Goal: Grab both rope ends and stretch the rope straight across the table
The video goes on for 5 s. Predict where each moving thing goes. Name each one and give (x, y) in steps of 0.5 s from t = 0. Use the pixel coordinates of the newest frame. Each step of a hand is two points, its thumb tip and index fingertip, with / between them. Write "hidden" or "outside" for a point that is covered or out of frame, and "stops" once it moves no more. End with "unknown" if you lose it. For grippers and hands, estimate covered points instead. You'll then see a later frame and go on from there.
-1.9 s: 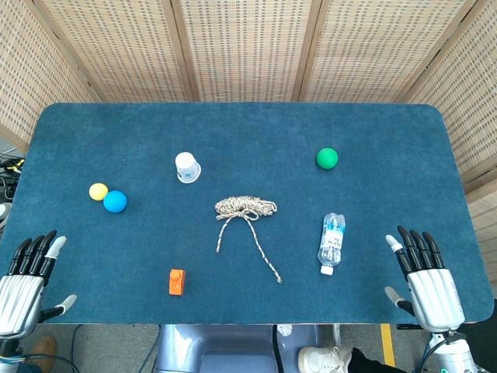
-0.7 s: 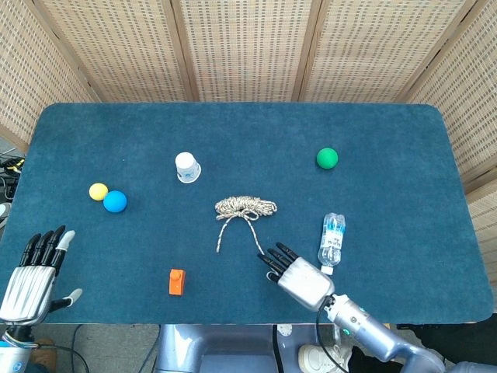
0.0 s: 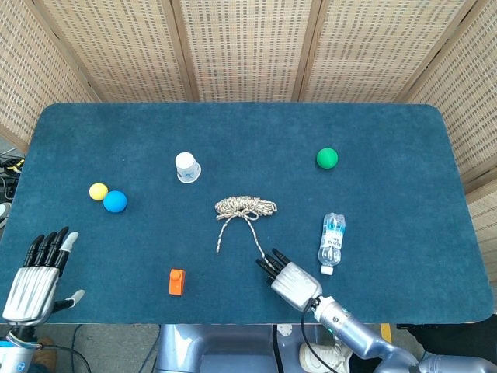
left robot hand: (83, 291)/(76, 233) (83, 291)/(77, 233) (84, 291)/(78, 233) (84, 292)/(78, 234) (84, 291)/(79, 233) (85, 291)/(79, 233) (85, 291)/(79, 232) (94, 279)/(93, 222) (140, 255)/(152, 220) (183, 246)/(200, 228) (211, 246)/(224, 237)
right robot hand: (276, 285)/(269, 279) (284, 279)/(278, 272) (290, 269)/(281, 250) (295, 272)/(284, 249) (289, 269)/(282, 250) (288, 269)/(282, 254) (287, 266)/(283, 257) (286, 253)/(281, 243) (289, 246)/(285, 237) (291, 243)/(287, 235) (292, 240)/(287, 232)

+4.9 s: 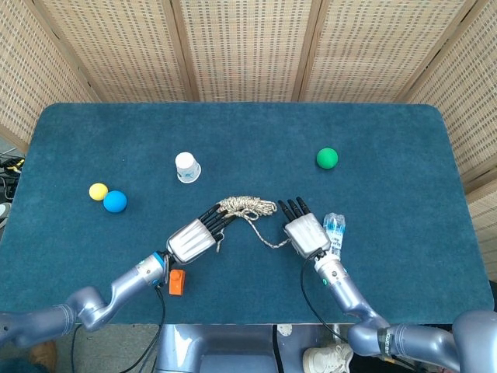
coiled beige rope: (248, 213) (248, 212) (248, 212) (248, 212) (248, 212) (248, 212) (244, 212) (241, 213) (235, 213) (232, 215) (232, 217)
left robot hand: (210, 246)/(222, 236) (216, 246)/(227, 239) (222, 246)/(232, 241) (226, 247)/(233, 244) (229, 247)/(232, 245) (229, 246)/(230, 245) (210, 233)/(212, 232) (174, 221)/(176, 217) (136, 214)/(139, 210) (121, 221)/(128, 206) (112, 230)/(118, 186)
right robot hand: (291, 241)/(287, 233) (293, 239)/(288, 231) (294, 238)/(289, 229) (294, 237)/(290, 229) (295, 237)/(290, 228) (295, 237)/(290, 228) (301, 231)/(296, 223) (322, 221)/(318, 213) (349, 217)/(347, 208) (358, 218)/(354, 203) (362, 222)/(358, 178)

